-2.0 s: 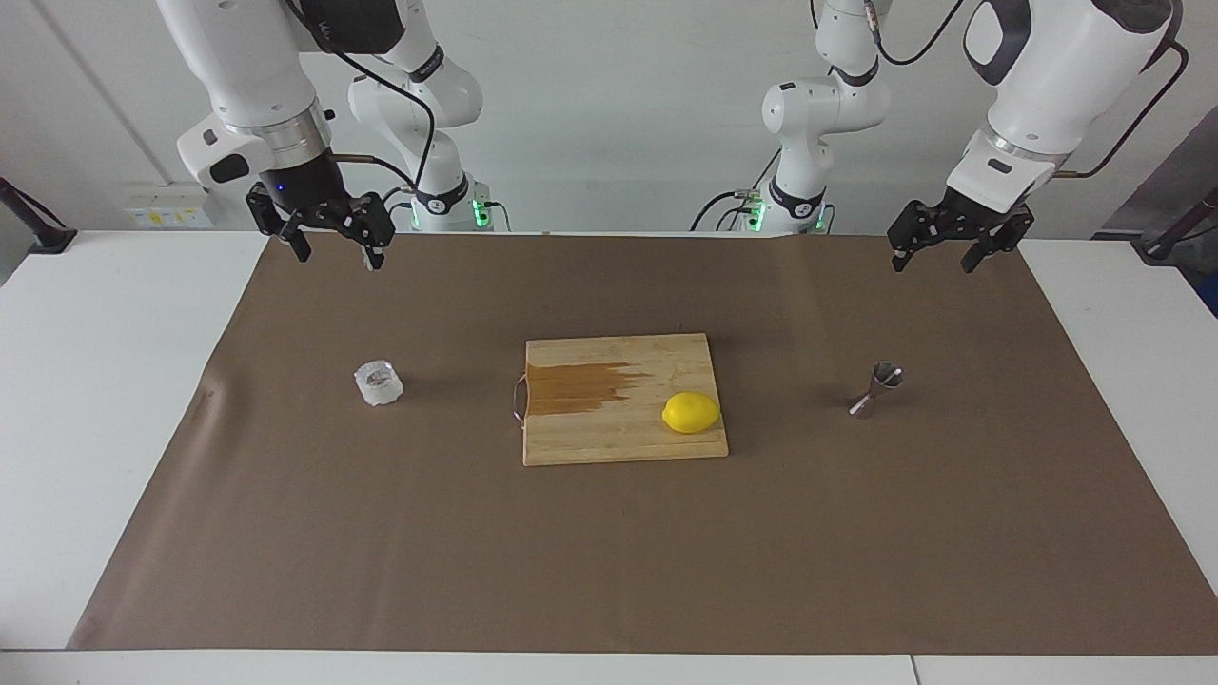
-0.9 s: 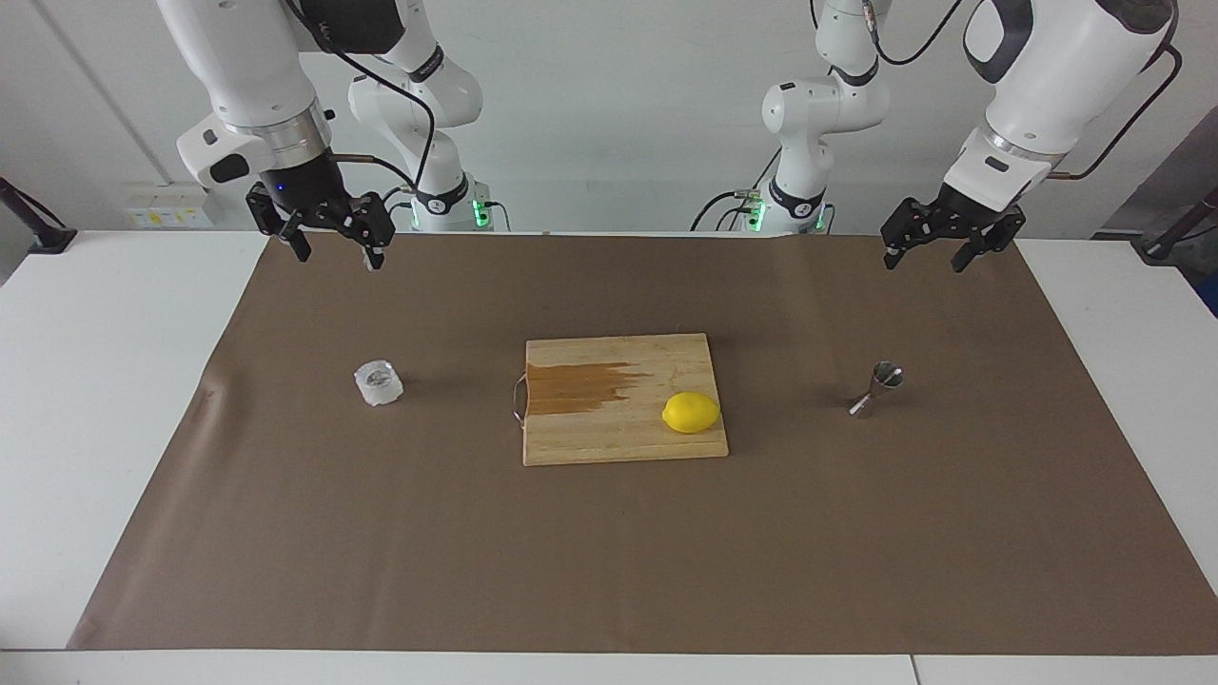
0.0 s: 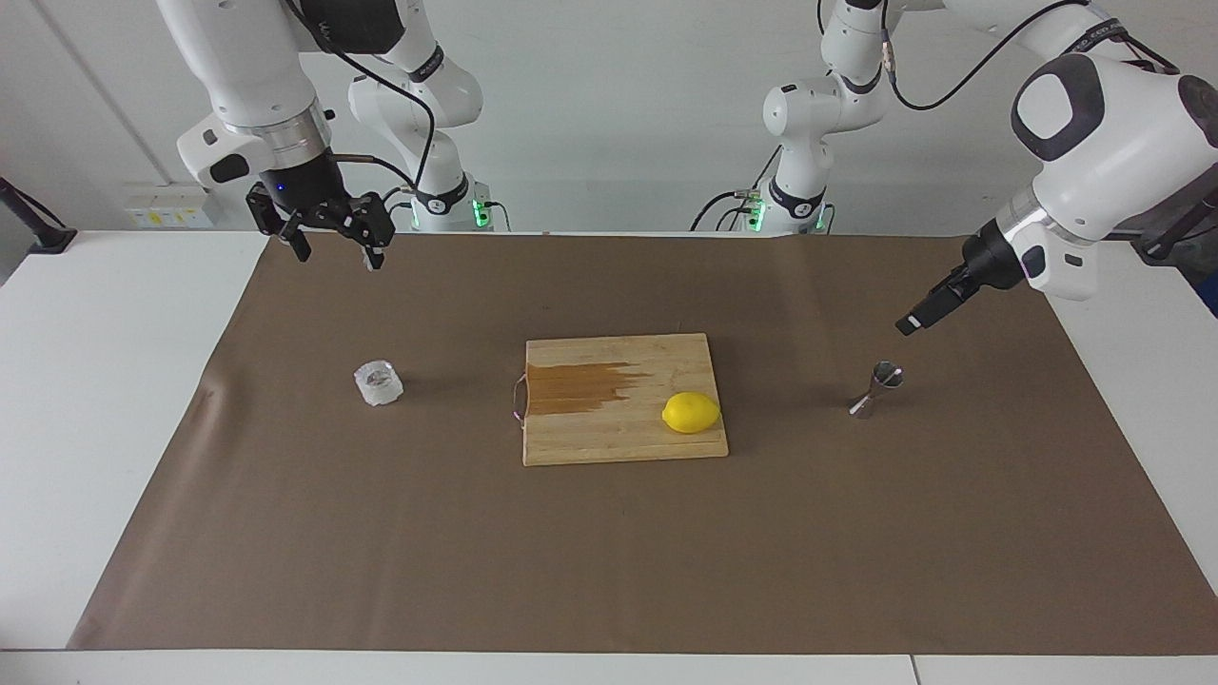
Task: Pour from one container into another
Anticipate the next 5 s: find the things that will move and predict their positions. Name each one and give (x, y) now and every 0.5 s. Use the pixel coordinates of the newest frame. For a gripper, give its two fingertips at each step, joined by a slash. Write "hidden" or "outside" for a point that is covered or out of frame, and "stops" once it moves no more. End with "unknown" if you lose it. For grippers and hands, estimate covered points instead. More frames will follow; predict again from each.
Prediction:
metal jigger: (877, 390) (877, 390) (877, 390) (877, 390) (877, 390) (877, 390) (877, 390) (877, 390) (875, 392) (869, 389) (785, 363)
robot's left gripper: (907, 328)/(935, 300) (929, 367)/(909, 321) (934, 380)/(890, 336) (927, 385)/(880, 349) (914, 391)/(865, 357) (912, 391)/(863, 358) (913, 391)/(864, 359) (906, 392)/(863, 364) (896, 390)/(869, 373) (895, 387)/(868, 366) (818, 361)/(792, 336)

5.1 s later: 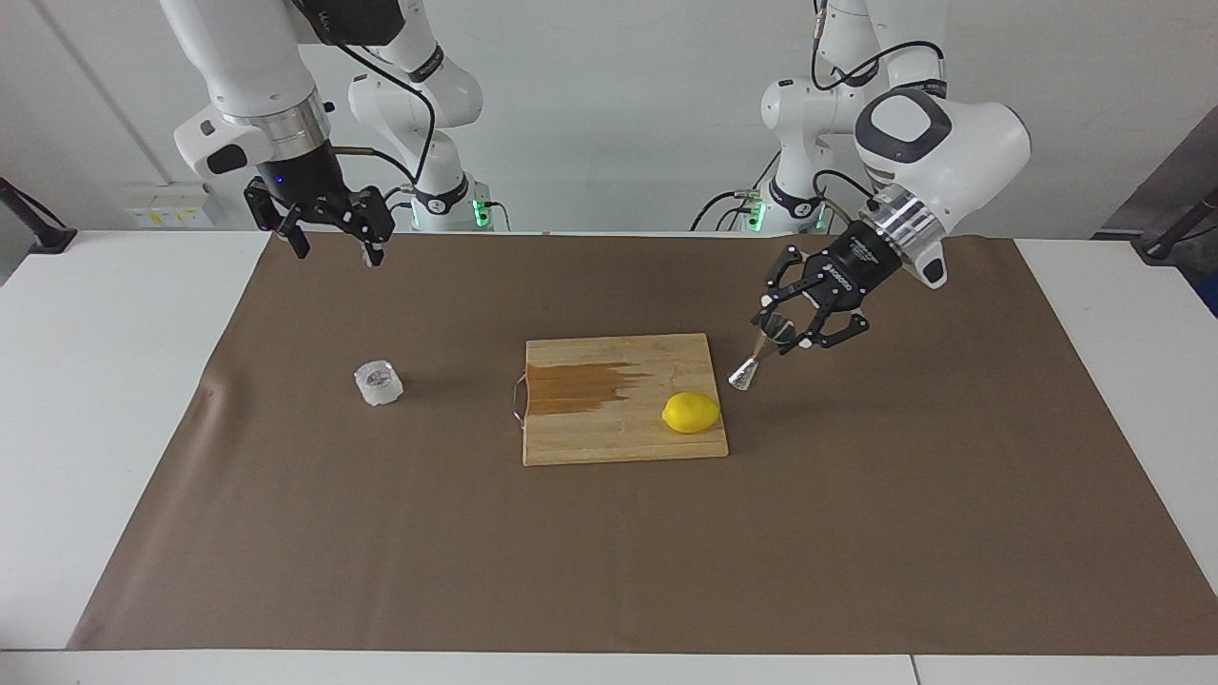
metal jigger: (759, 356) (638, 357) (569, 364) (556, 371) stops
robot's left gripper: (782, 353)/(757, 327) (628, 347)/(605, 325) (575, 368)/(555, 349) (566, 375)/(547, 356) (578, 377)/(541, 342) (604, 375)/(565, 335) (671, 402)/(644, 358) (736, 426)/(732, 390) (781, 413)/(822, 392) (832, 372)/(892, 369) (896, 322)/(958, 318)
robot's right gripper: (307, 254)/(376, 260) (305, 255)/(373, 262) (305, 255)/(374, 262) (305, 255)/(373, 262) (304, 255)/(372, 263) (303, 256)/(372, 261) (313, 272)/(380, 253) (319, 303)/(366, 264) (334, 336)/(358, 292) (352, 381)/(357, 337) (364, 395)/(367, 351)

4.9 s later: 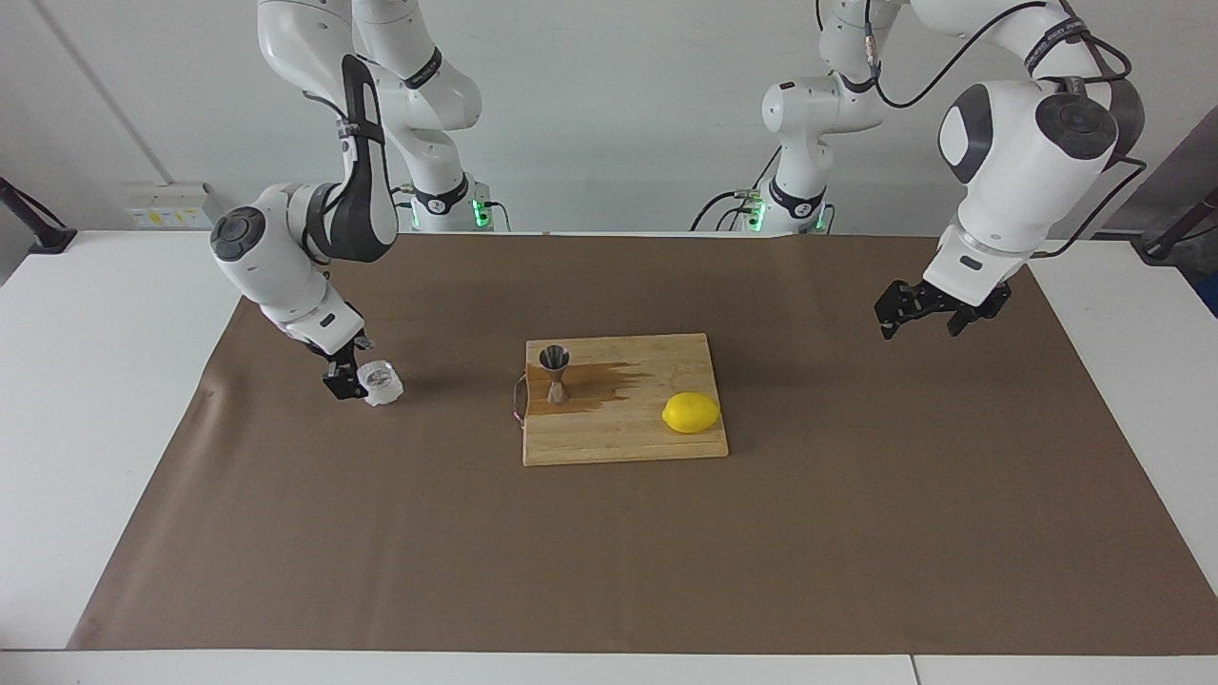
small clear glass cup: (379, 382) (379, 382) (381, 380) (382, 374) (402, 361) (446, 346) (486, 336) (507, 333) (519, 340) stops
robot's left gripper: (892, 332)/(953, 328) (907, 282)/(973, 278) (897, 278)/(961, 276) (905, 264)/(971, 264) (904, 261)/(970, 262) stops
robot's right gripper: (363, 395)/(367, 351) (375, 401)/(378, 358) (383, 399)/(385, 373) (383, 399)/(387, 376) (398, 379)/(406, 354) (440, 371)/(450, 347) (475, 357)/(485, 333) (495, 355)/(504, 331) (506, 363)/(514, 339) stops

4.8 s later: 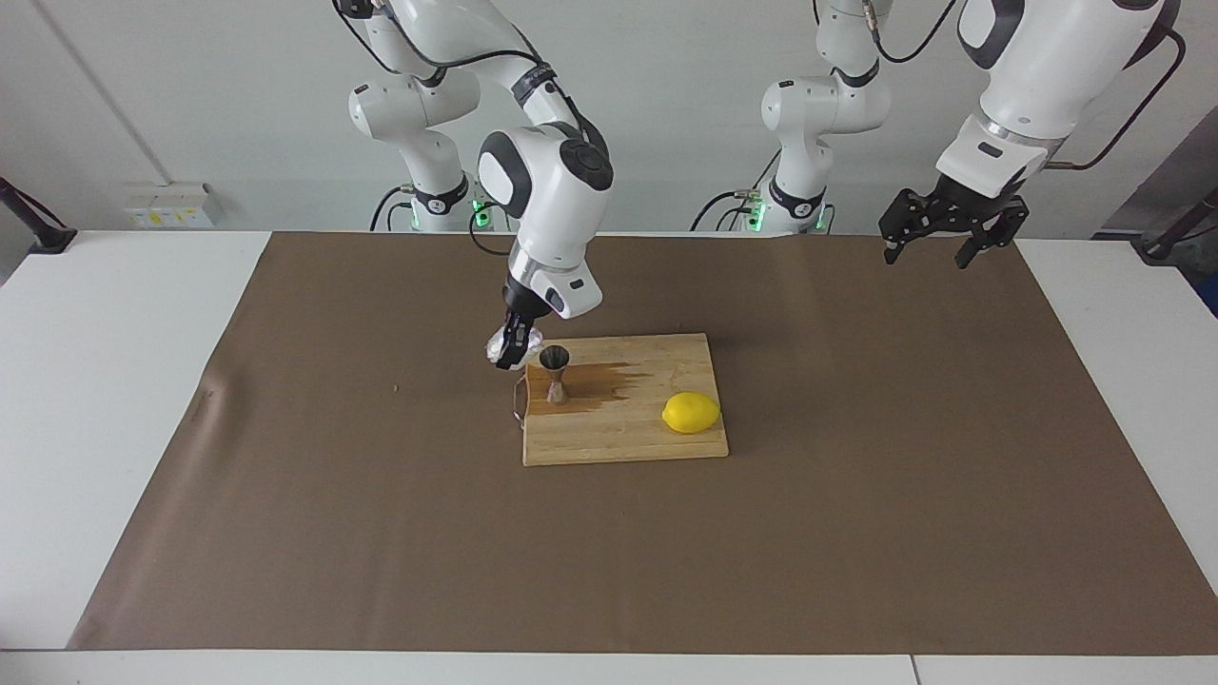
small clear glass cup: (514, 346) (516, 346) (517, 346) (518, 345) (524, 343) (523, 345) (522, 346) (523, 345) (518, 343) (496, 348) (469, 358)
robot's right gripper: (504, 366)/(507, 343) (507, 367)/(507, 346) (508, 368)/(507, 346) (508, 366)/(506, 346) (519, 362)/(515, 343) (516, 363)/(512, 345) (513, 365)/(509, 347) (514, 363)/(512, 345) (508, 360)/(511, 341) (492, 366)/(496, 344) (458, 376)/(464, 351)

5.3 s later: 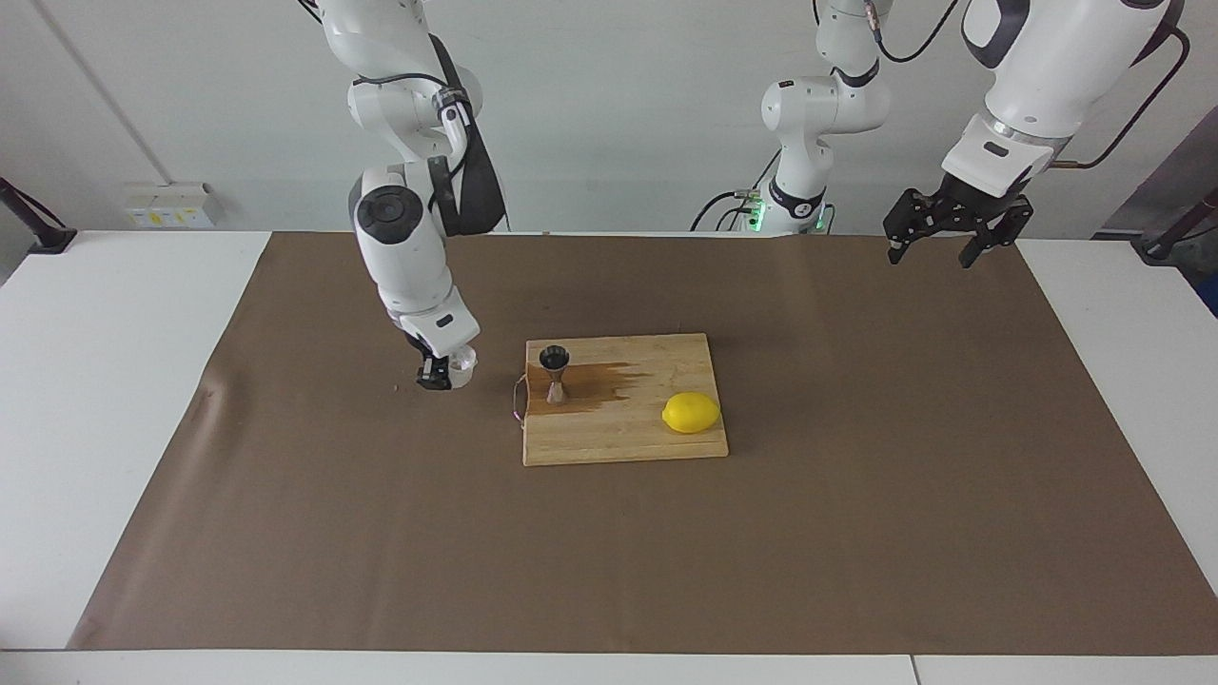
small clear glass cup: (451, 365) (419, 371) (402, 375) (394, 377) stops
robot's right gripper: (447, 386)/(453, 360) (417, 393)/(422, 368) (401, 396)/(405, 372) (393, 397)/(397, 373) (394, 399)/(398, 374) (387, 407)/(395, 363) (365, 397)/(375, 353) (360, 376)/(388, 331) (386, 361)/(441, 325) (337, 336)/(410, 324) (279, 262)/(351, 267)

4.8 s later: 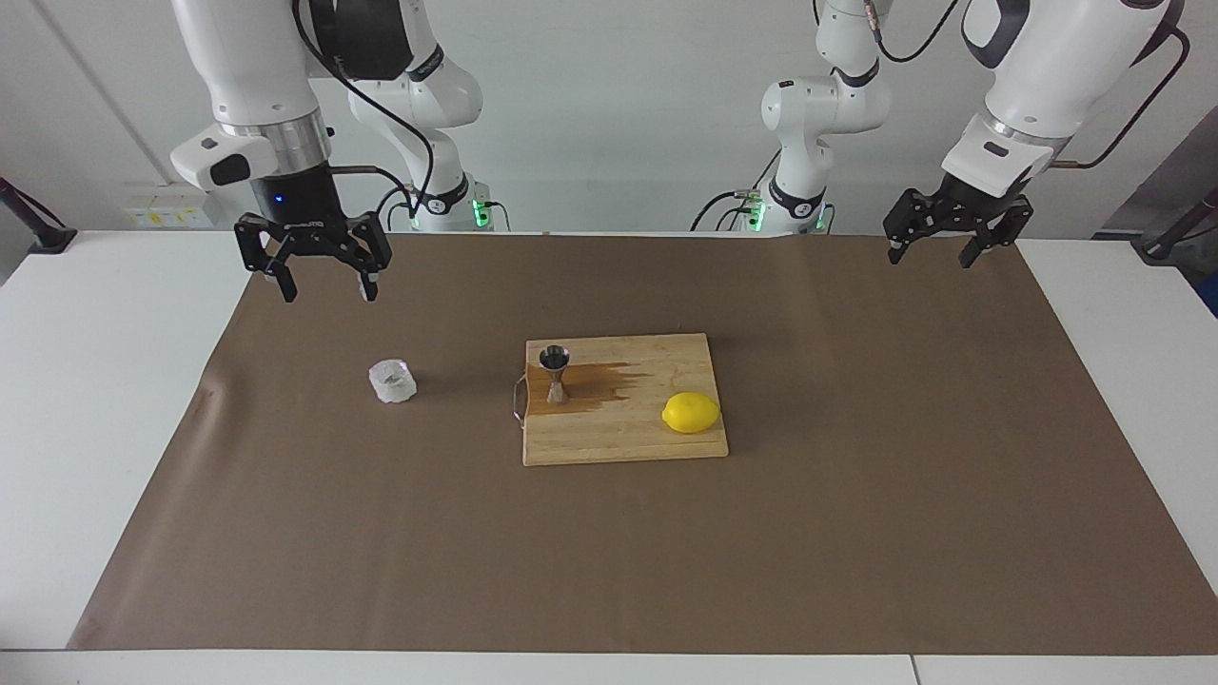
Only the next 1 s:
robot's right gripper: (293, 295)/(368, 295) (281, 254)/(350, 263) (288, 255)/(357, 264)

